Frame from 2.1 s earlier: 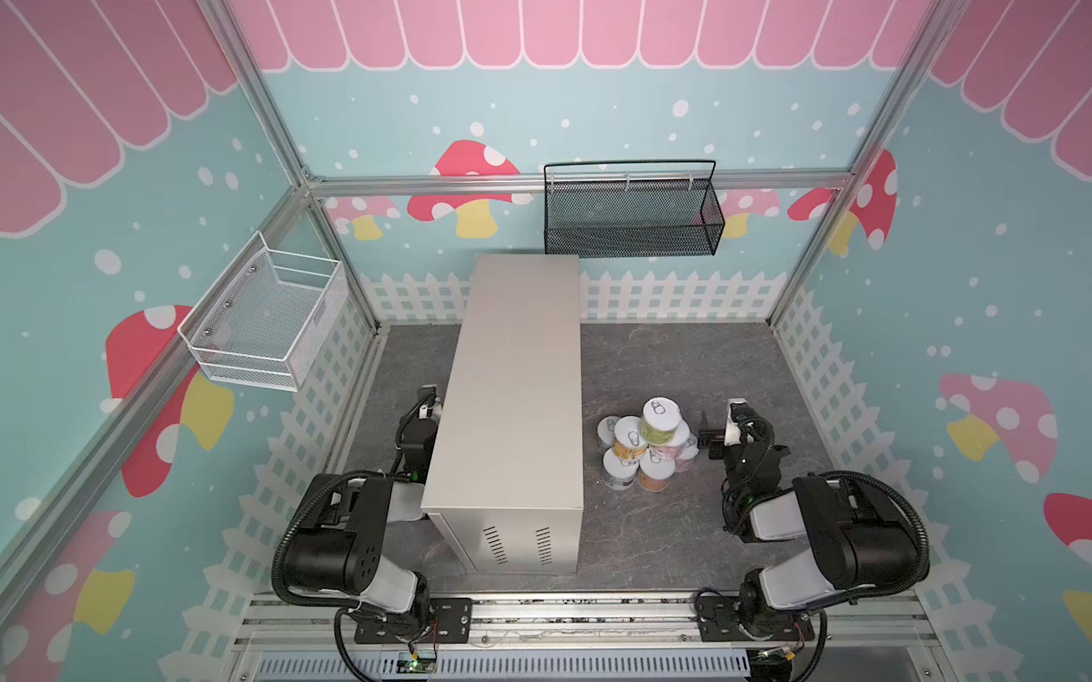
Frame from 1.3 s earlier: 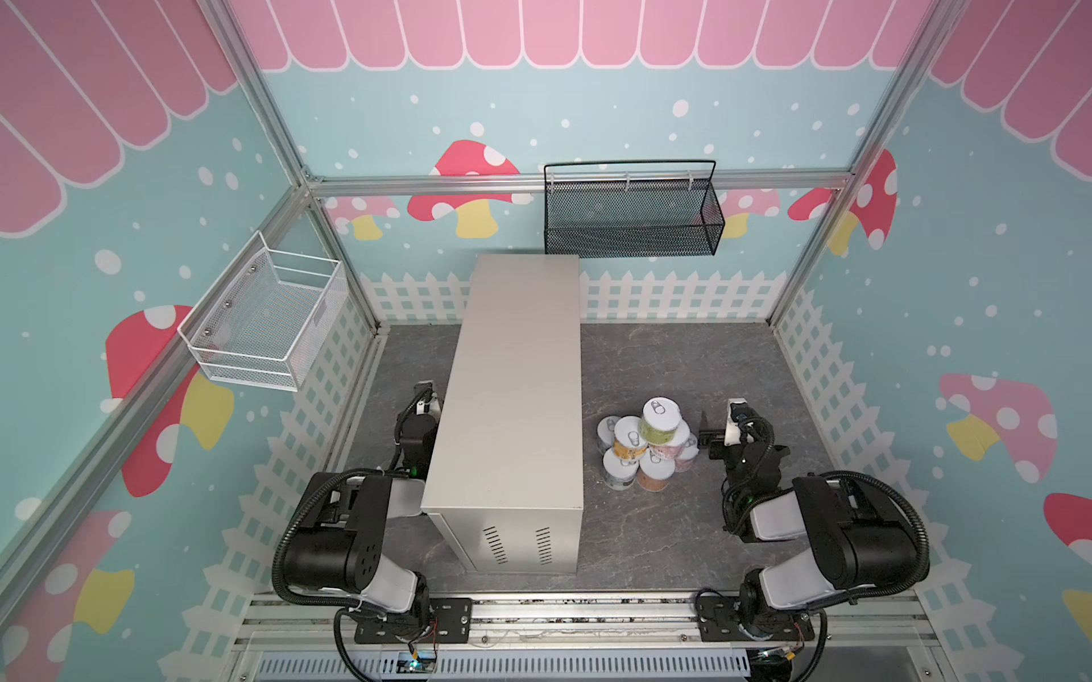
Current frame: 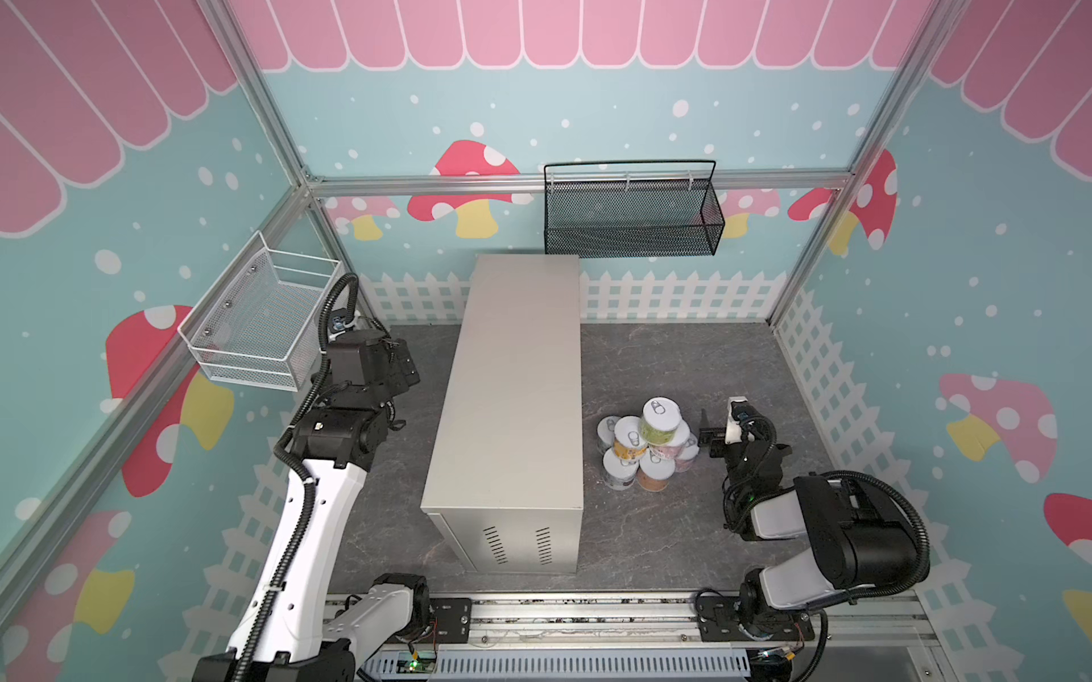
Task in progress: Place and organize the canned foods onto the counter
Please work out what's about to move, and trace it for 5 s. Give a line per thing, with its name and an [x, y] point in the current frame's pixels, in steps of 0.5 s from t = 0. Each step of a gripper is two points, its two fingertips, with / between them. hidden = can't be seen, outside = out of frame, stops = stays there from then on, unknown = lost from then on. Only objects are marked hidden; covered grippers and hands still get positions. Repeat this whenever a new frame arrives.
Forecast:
green-labelled can: [660, 419] [660, 419] [660, 419] [660, 419] [660, 419] [660, 419] [660, 419] [653, 394] [646, 370] [630, 351] [576, 363]
robot's left gripper: [338, 372]/[396, 352] [397, 346]/[451, 344] [481, 341]/[526, 357] [530, 355]/[571, 382] [541, 348]/[585, 377] [519, 361]/[562, 396] [527, 376]/[564, 415] [533, 381]/[568, 420] [529, 379]/[565, 420] [499, 375]/[542, 414] [464, 385]/[512, 422]
robot's right gripper: [707, 410]/[750, 410] [719, 374]/[765, 380] [713, 380]/[759, 383] [693, 400]/[735, 394] [673, 409]/[712, 399] [645, 417]/[685, 409] [635, 416]/[674, 410] [639, 414]/[670, 408] [633, 391]/[664, 381] [614, 353]/[637, 326] [558, 377]/[569, 345]

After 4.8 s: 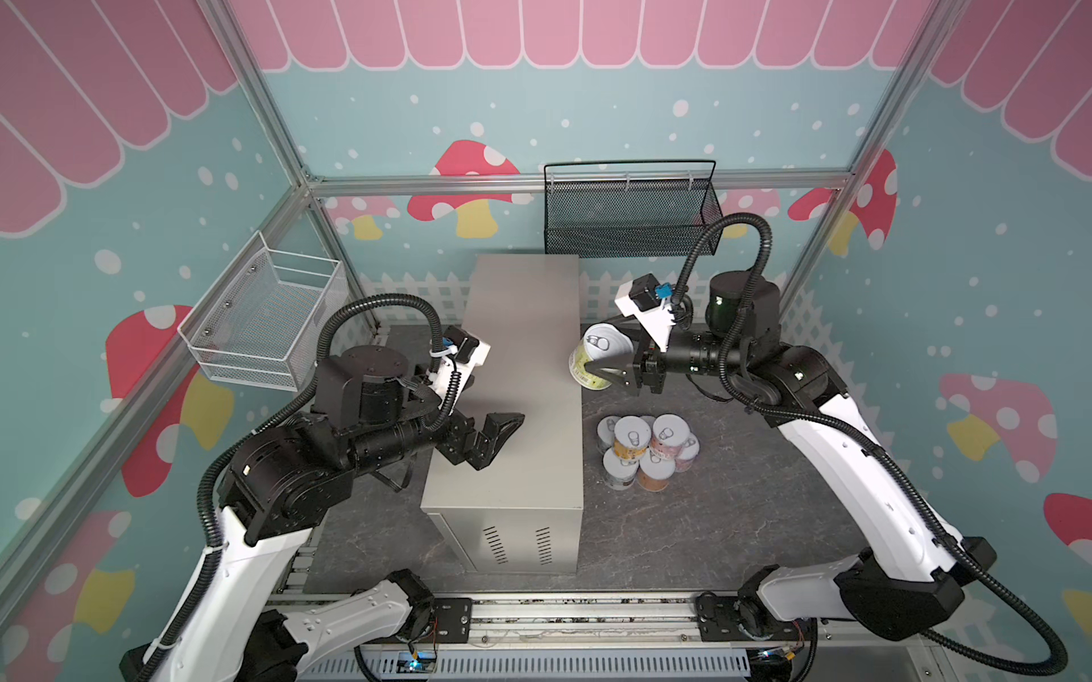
green-labelled can: [599, 356] [550, 371] [534, 374] [526, 375] [528, 374] [536, 365] [524, 329] [507, 280] [506, 272] stops
robot's left gripper: [475, 381]/[522, 419] [450, 392]/[499, 429] [454, 397]/[502, 432] [476, 372]/[525, 404] [505, 358]/[544, 384] [517, 349]/[548, 370] [506, 314]/[537, 330] [488, 267]/[520, 279] [486, 259]/[516, 268] [484, 257]/[517, 268] [467, 248]/[516, 263]
robot's right gripper: [585, 366]/[599, 334] [529, 381]/[541, 349] [505, 383]/[520, 344] [567, 403]/[592, 353] [607, 462]/[630, 408] [603, 465]/[627, 414] [611, 464]/[638, 414] [612, 464]/[639, 416] [613, 466]/[641, 419] [615, 458]/[646, 417] [617, 440]/[657, 415]

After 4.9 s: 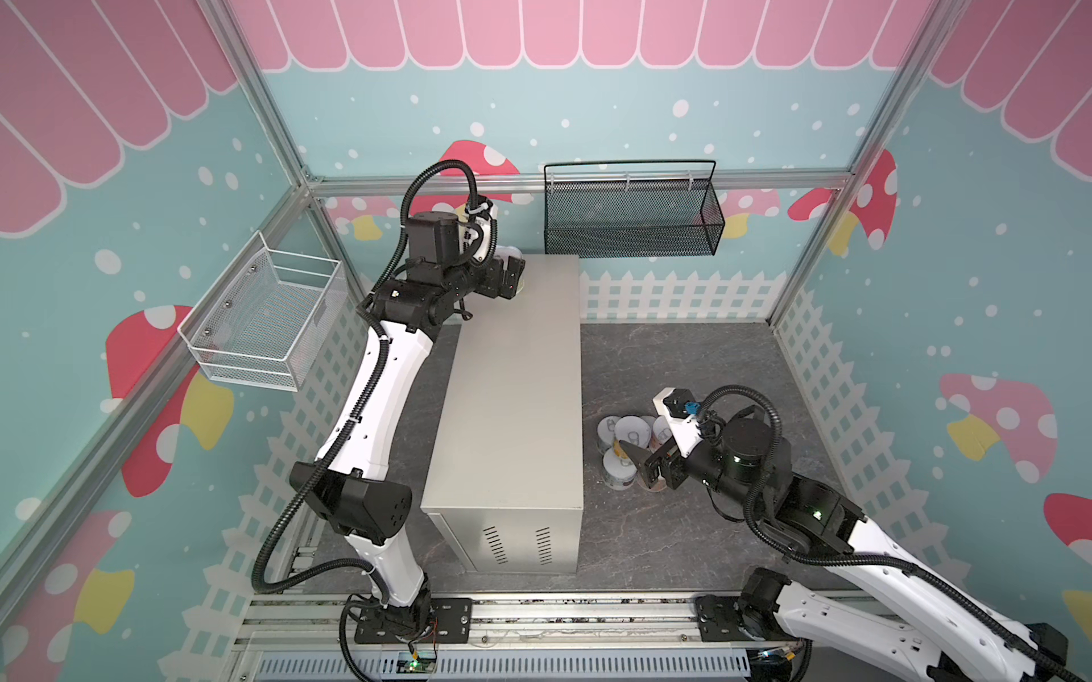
robot's left gripper: [474, 247]/[521, 263] [437, 284]/[492, 303] [504, 373]/[546, 415] [558, 406]/[593, 459] [587, 398]/[622, 455] [584, 396]/[618, 453] [584, 396]/[618, 453] [590, 397]/[622, 454] stops
robot's right gripper: [618, 442]/[657, 413] [619, 431]/[663, 413] [649, 407]/[694, 401] [686, 424]/[728, 424] [677, 435]/[715, 435] [661, 445]/[697, 442] [656, 444]/[692, 441] [653, 438]/[688, 434] stops

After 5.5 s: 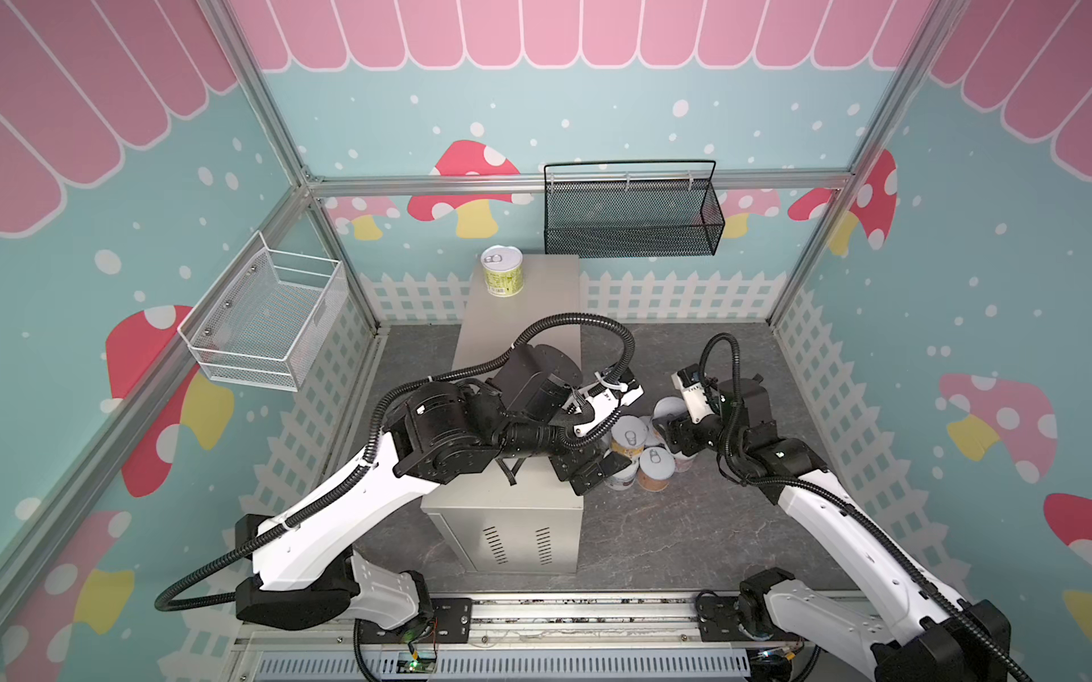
pink-labelled can: [671, 421] [662, 399] [651, 383] [639, 371] [609, 366] [572, 361] [551, 346] [547, 330] [550, 315] [554, 295] [554, 281]
robot's left gripper: [593, 405]/[626, 462] [591, 406]/[624, 463] [576, 402]/[611, 459] [555, 397]/[593, 453] [514, 392]/[559, 443] [492, 389]/[540, 437] [474, 388]/[526, 434] [457, 389]/[511, 431] [462, 388]/[516, 429] [463, 370]/[518, 405] [459, 359]/[510, 389]
robot's right gripper: [654, 421]/[683, 410] [645, 403]/[671, 385] [643, 386]/[666, 362] [634, 383]/[650, 354] [607, 380]/[617, 350] [568, 374]/[578, 345] [540, 357]/[555, 329] [535, 334]/[556, 310] [534, 317]/[558, 295] [537, 291]/[563, 274] [543, 279]/[568, 263]

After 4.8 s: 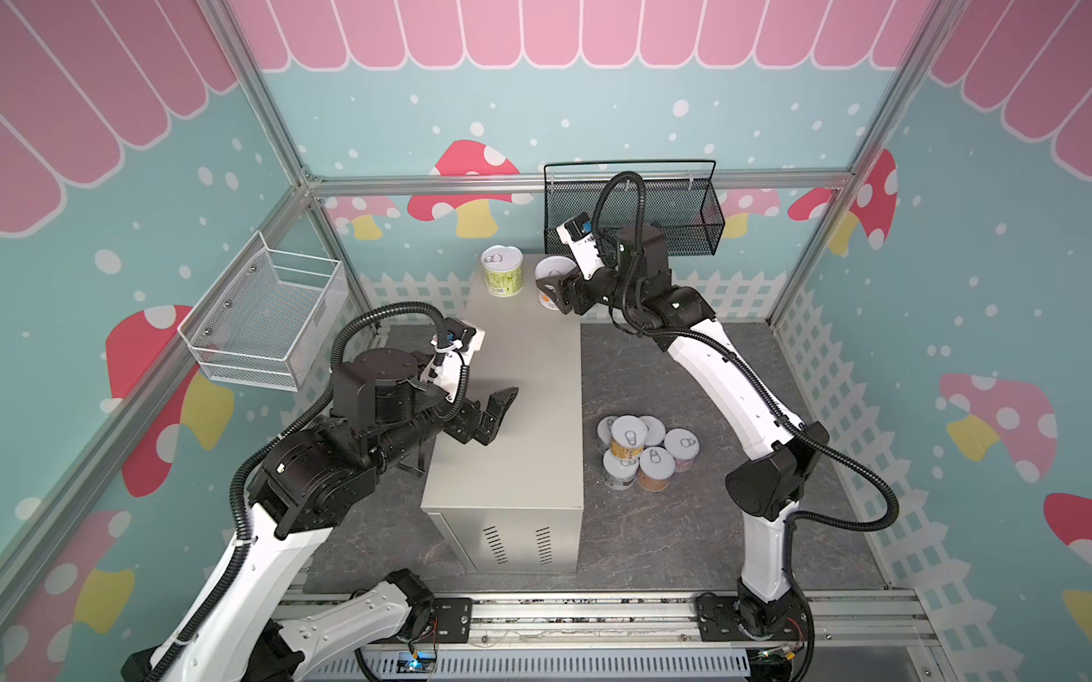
robot's left gripper: [462, 359]/[515, 391] [458, 356]/[509, 386] [456, 359]/[507, 388] [455, 358]/[506, 387] [454, 358]/[506, 387] [454, 358]/[505, 387] [454, 358]/[505, 386] [460, 357]/[509, 387] [509, 363]/[552, 398] [524, 356]/[567, 392] [561, 364]/[601, 407]
robot's right gripper: [543, 282]/[569, 266] [539, 274]/[563, 259] [536, 273]/[559, 258] [534, 271]/[556, 256] [534, 271]/[557, 256] [534, 285]/[560, 268] [541, 292]/[571, 273] [592, 342]/[628, 318] [627, 413]/[664, 395] [630, 446]/[665, 430] [626, 452]/[661, 437]

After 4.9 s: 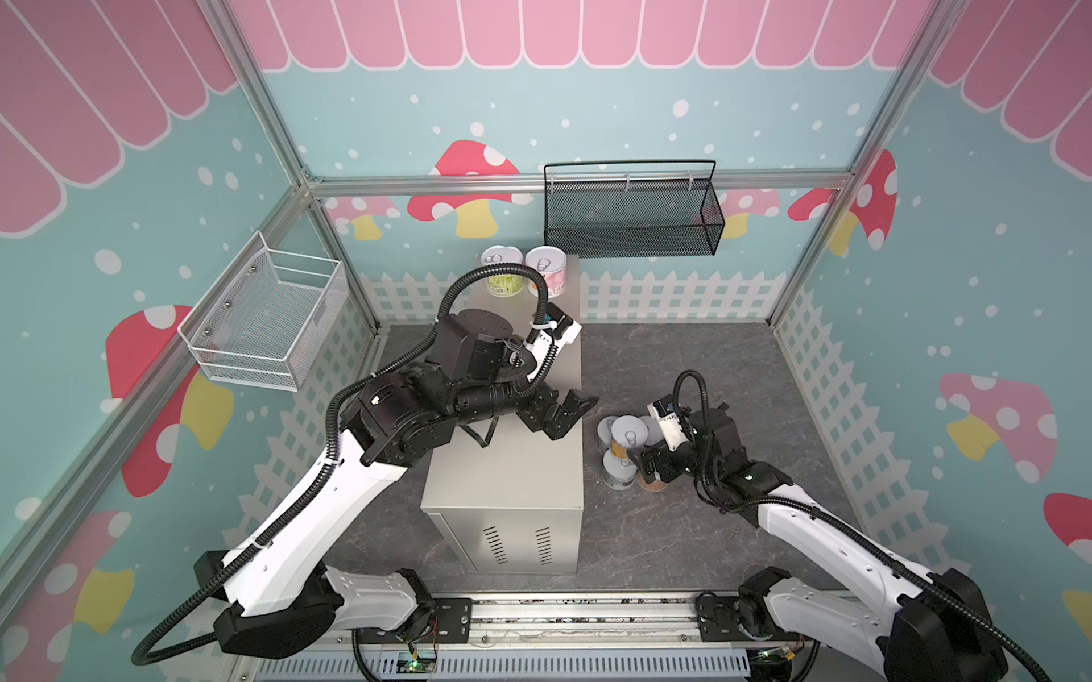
orange-labelled can: [628, 438] [628, 438] [628, 438] [628, 438] [630, 429] [632, 401] [629, 363] [605, 337] [572, 330] [539, 334] [531, 339]
robot's left gripper: [553, 359]/[595, 400] [577, 381]/[616, 429] [577, 381]/[616, 429] [571, 381]/[612, 430] [566, 387]/[606, 435] [557, 381]/[598, 431] [541, 372]/[585, 423] [478, 342]/[536, 372] [488, 334]/[546, 360] [465, 343]/[524, 370] [460, 335]/[519, 356]
robot's right gripper: [627, 451]/[662, 436] [620, 445]/[653, 430] [610, 444]/[641, 431] [610, 436]/[636, 425] [612, 433]/[638, 422] [619, 395]/[648, 381] [622, 364]/[651, 341] [588, 346]/[608, 318] [564, 335]/[580, 310] [522, 341]/[537, 314] [514, 344]/[532, 314]

